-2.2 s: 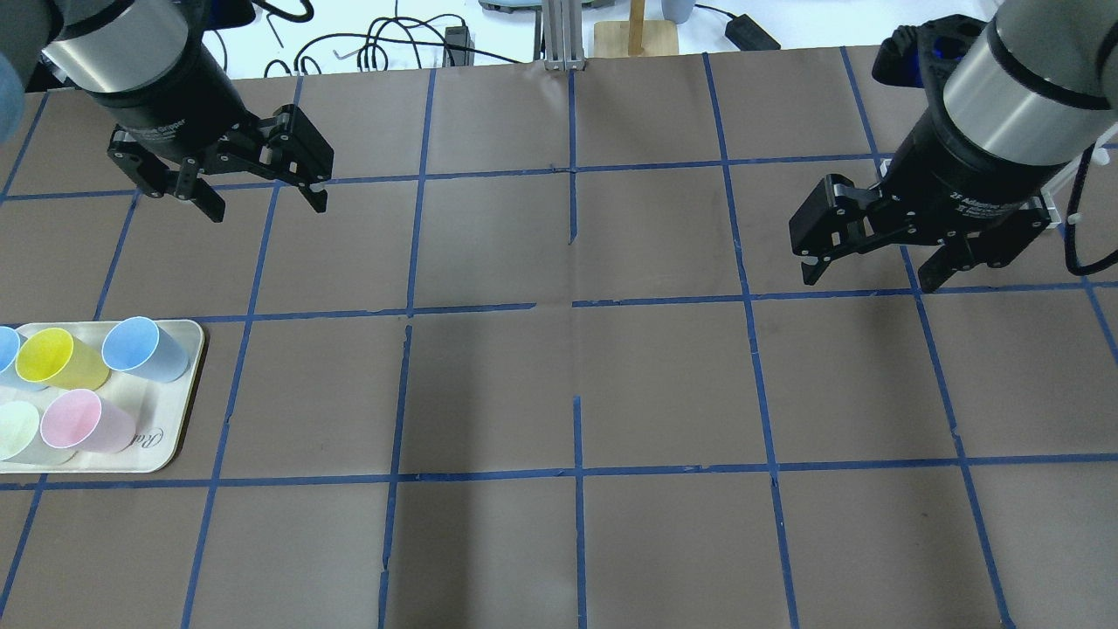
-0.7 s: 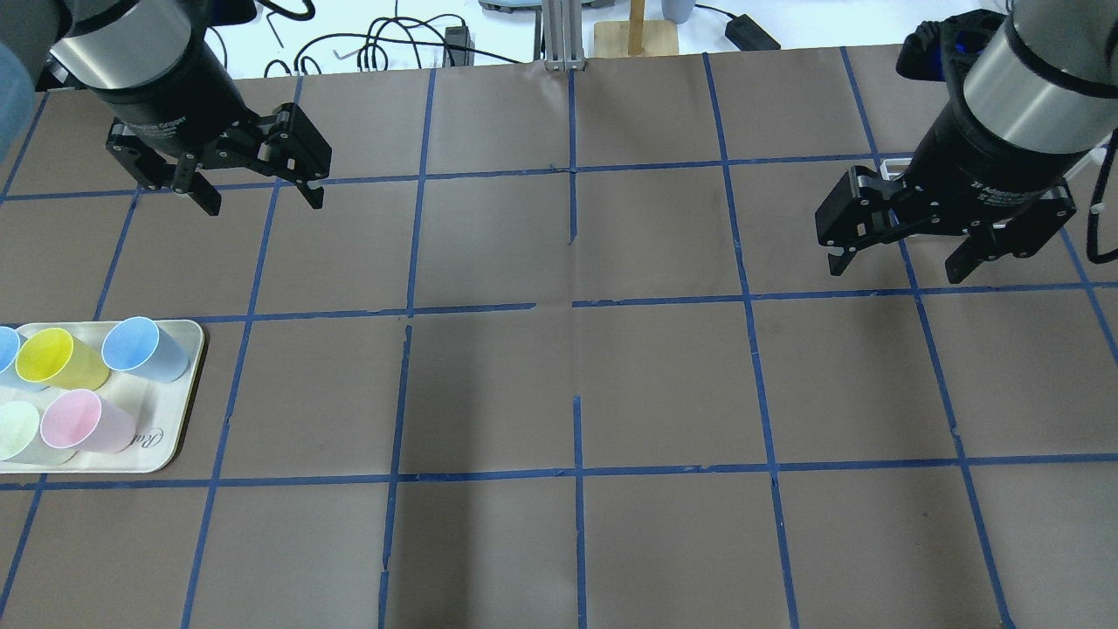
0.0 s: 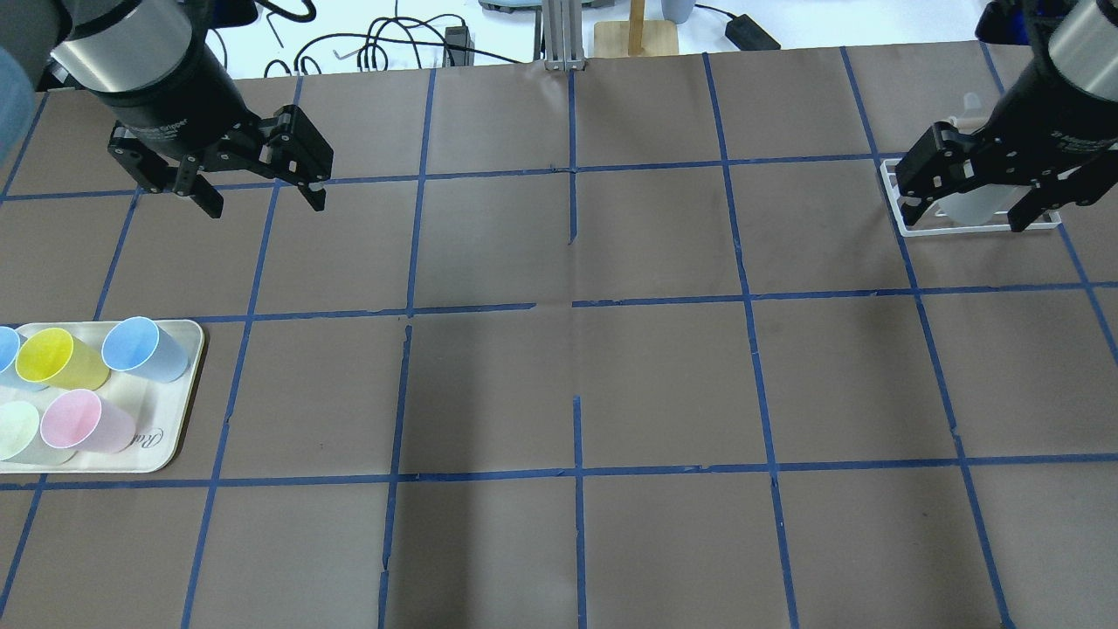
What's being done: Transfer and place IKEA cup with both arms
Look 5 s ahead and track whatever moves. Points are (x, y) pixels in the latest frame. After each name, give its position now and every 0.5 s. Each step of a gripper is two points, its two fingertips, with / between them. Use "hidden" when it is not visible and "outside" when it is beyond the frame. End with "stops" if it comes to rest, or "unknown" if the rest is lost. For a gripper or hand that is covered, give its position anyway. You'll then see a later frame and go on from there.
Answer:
white plastic cup: (976, 190) (976, 190) (976, 190) (976, 190) (976, 190) (976, 190) (976, 190) (976, 190) (973, 190) (974, 186) (992, 172)
robot's right gripper: (913, 216)/(1012, 222) (967, 188)/(1055, 185) (978, 177)/(1056, 162) (987, 175)/(1057, 157) (978, 176)/(1044, 159) (969, 179)/(1033, 163) (962, 182)/(1025, 167) (959, 180)/(1018, 166) (958, 181)/(1012, 168) (966, 173)/(1012, 162) (979, 161)/(1025, 149)

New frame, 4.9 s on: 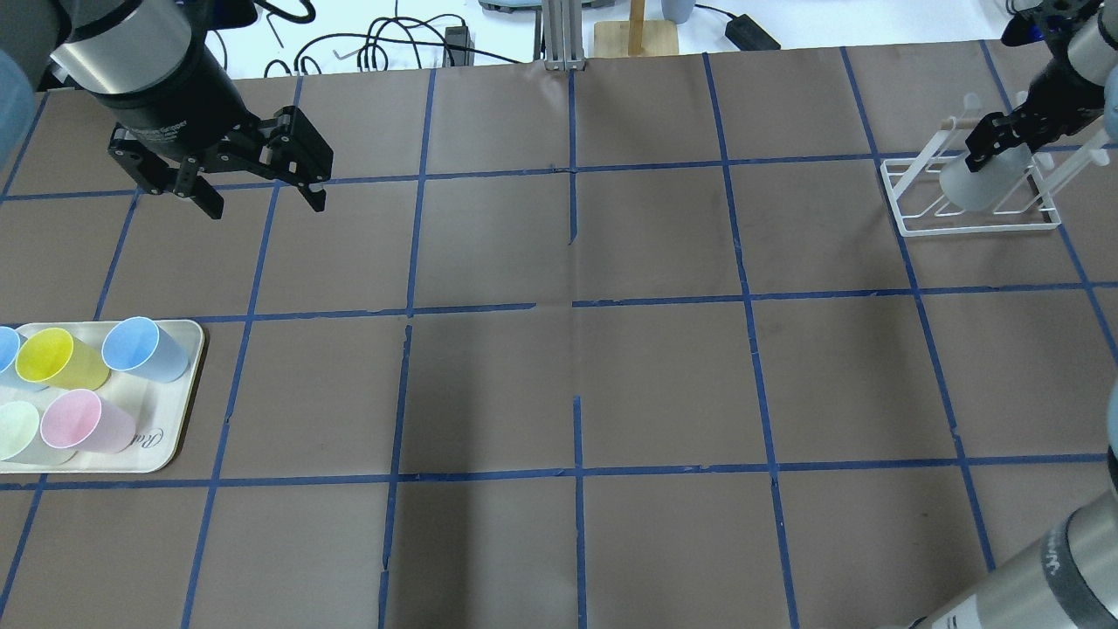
white plastic cup: (985, 176) (1015, 156) (1008, 136) (906, 114) (805, 93) (764, 97) (725, 101) (680, 110) (647, 119) (626, 127) (600, 133)
robot's left gripper: (220, 208)/(315, 201) (219, 206)/(314, 198) (223, 200)/(317, 191) (256, 212)/(343, 194) (360, 238)/(406, 204) (453, 205)/(457, 146) (536, 191)/(517, 141) (551, 175)/(533, 140) (540, 135)/(523, 115) (539, 115)/(528, 97) (545, 125)/(536, 102)
robot's right gripper: (976, 163)/(1023, 151) (998, 147)/(1047, 135) (1031, 119)/(1084, 106) (934, 106)/(973, 112) (815, 63)/(831, 99) (753, 71)/(754, 116) (727, 74)/(723, 128) (689, 79)/(688, 135) (666, 89)/(667, 146) (634, 101)/(638, 159) (599, 105)/(606, 164)

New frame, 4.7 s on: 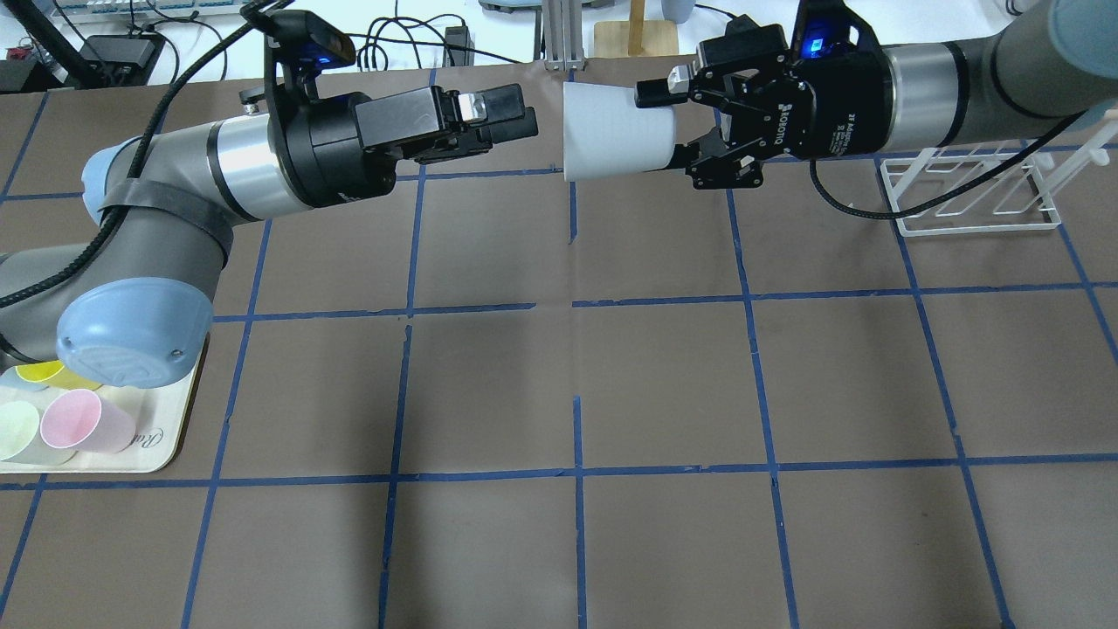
white plastic cup: (617, 131) (587, 135) (578, 135) (569, 136) (561, 139) (540, 165) (450, 221) (327, 232) hidden hidden hidden
robot's left gripper: (542, 118)/(532, 99) (547, 134)/(541, 105) (551, 138)/(549, 109) (563, 127)/(563, 117) (563, 123)/(563, 121) (559, 145)/(559, 143) (486, 213)/(488, 212) (283, 233)/(286, 233) (97, 254)/(101, 254) outside outside
robot's right gripper: (620, 102)/(625, 161) (591, 107)/(598, 166) (589, 105)/(597, 164) (589, 102)/(597, 162) (600, 84)/(609, 169) (632, 63)/(639, 154) (739, 82)/(748, 168) (800, 160)/(852, 211) (883, 216)/(976, 243) (858, 233)/(964, 247) (807, 255)/(907, 262)

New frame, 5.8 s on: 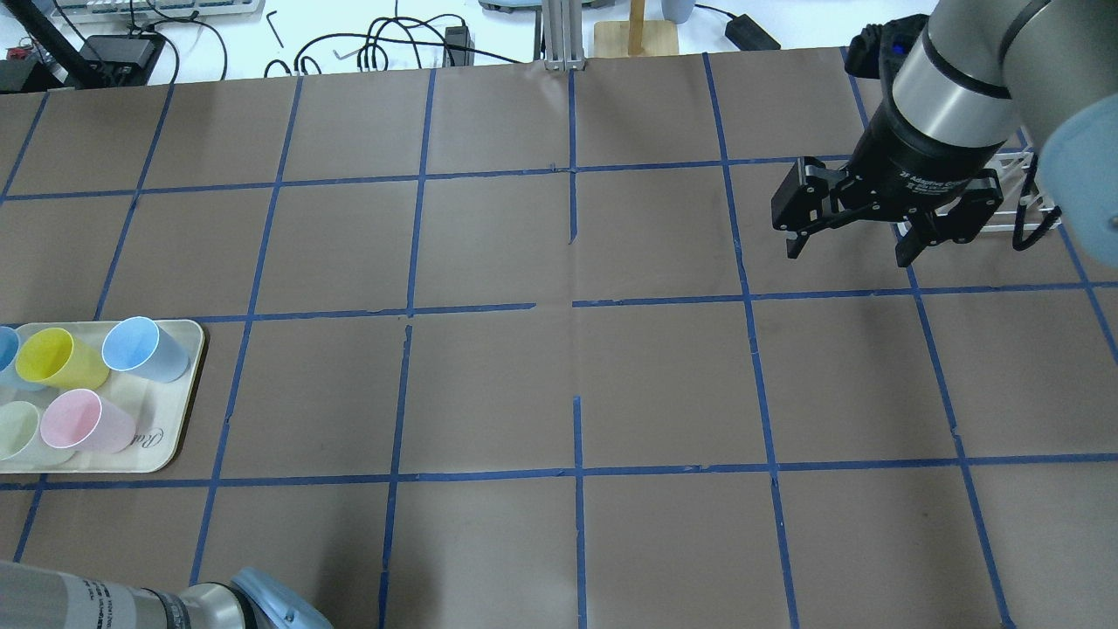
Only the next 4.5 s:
robot's left gripper: outside outside outside outside outside outside (25, 304)/(95, 303) (131, 262)/(220, 247) (209, 248)/(304, 227) (195, 195)/(292, 184)
robot's right gripper: (797, 251)/(896, 259) (806, 251)/(908, 259) (808, 255)/(910, 262) (809, 254)/(911, 262) (810, 254)/(914, 262) (812, 256)/(916, 264) (812, 265)/(916, 267) (816, 273)/(921, 272) (829, 273)/(936, 269) (830, 270)/(937, 266)

